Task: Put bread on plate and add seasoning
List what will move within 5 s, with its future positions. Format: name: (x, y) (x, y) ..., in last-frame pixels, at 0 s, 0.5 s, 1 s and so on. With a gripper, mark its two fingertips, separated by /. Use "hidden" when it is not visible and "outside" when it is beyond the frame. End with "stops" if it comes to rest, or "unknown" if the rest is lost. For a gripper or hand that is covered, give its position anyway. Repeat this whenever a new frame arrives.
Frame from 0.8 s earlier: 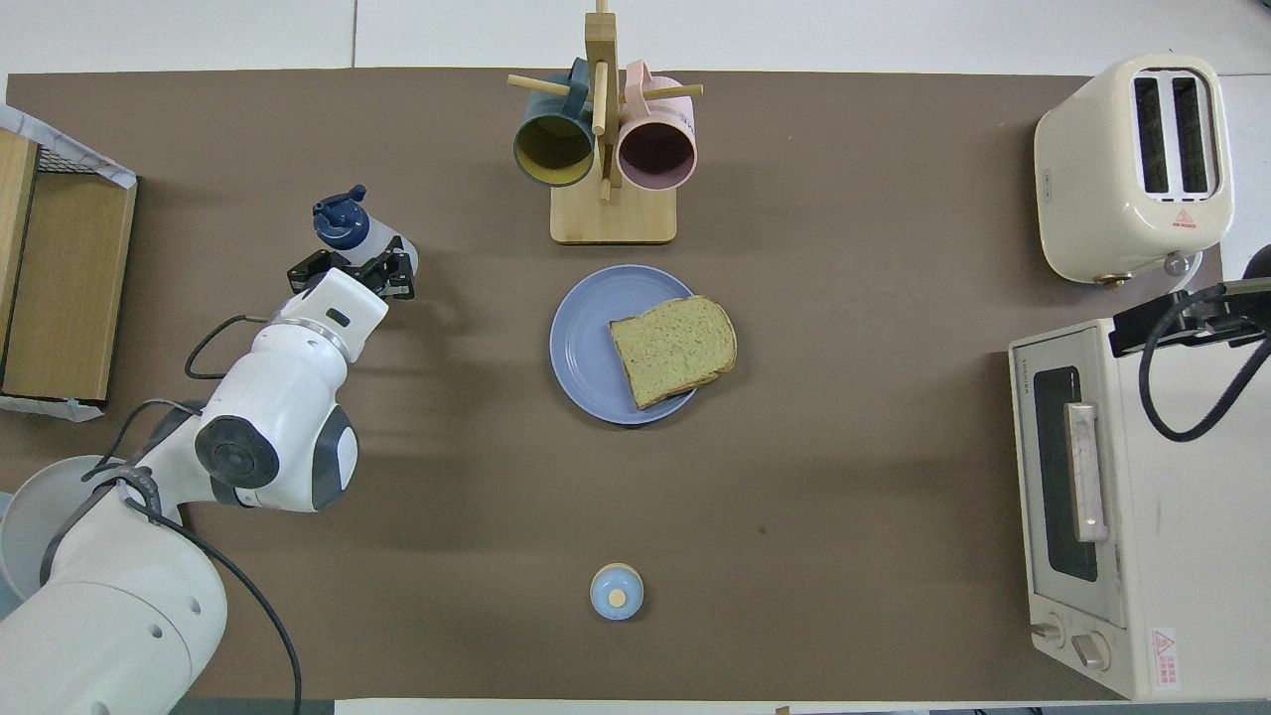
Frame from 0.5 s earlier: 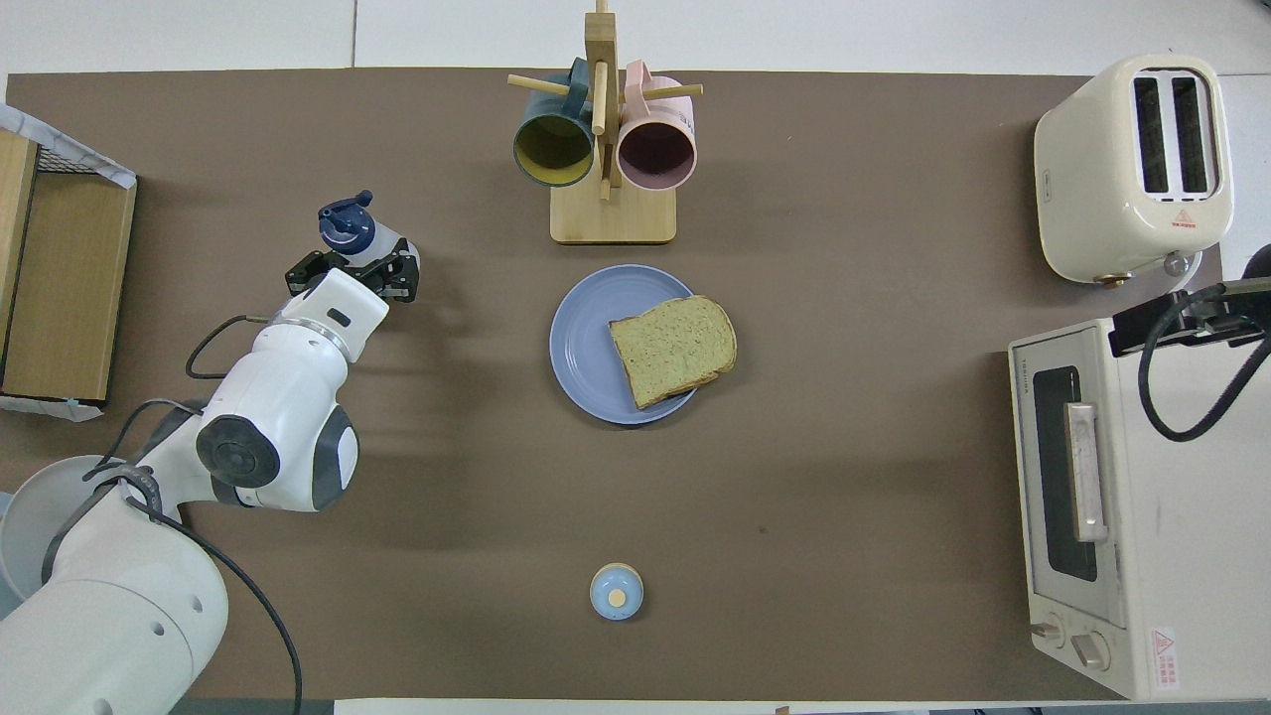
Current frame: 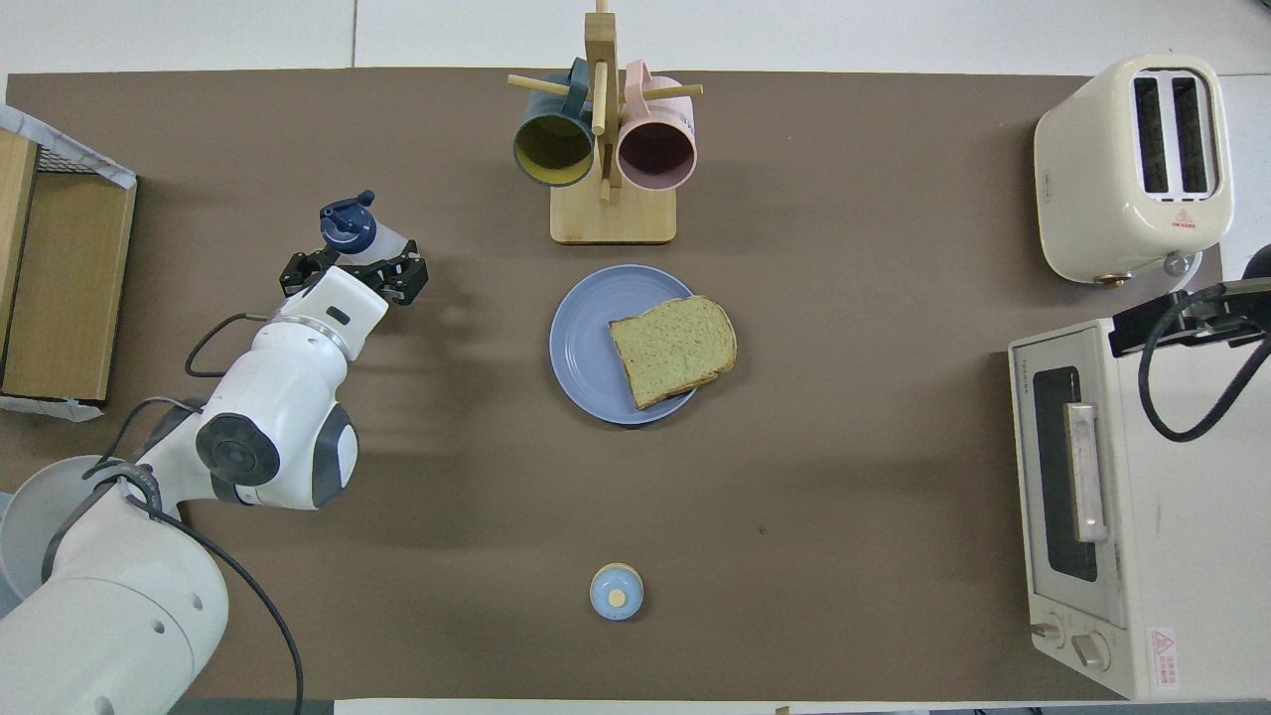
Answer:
robot's left gripper: (408, 242)/(338, 239) (401, 264)/(330, 262) (429, 305)/(358, 298) (484, 334)/(415, 322) (499, 300)/(426, 290) (467, 254)/(388, 249) (349, 248)/(257, 247) (121, 300)/(17, 294) (106, 331)/outside (124, 328)/(16, 315) (88, 313)/outside

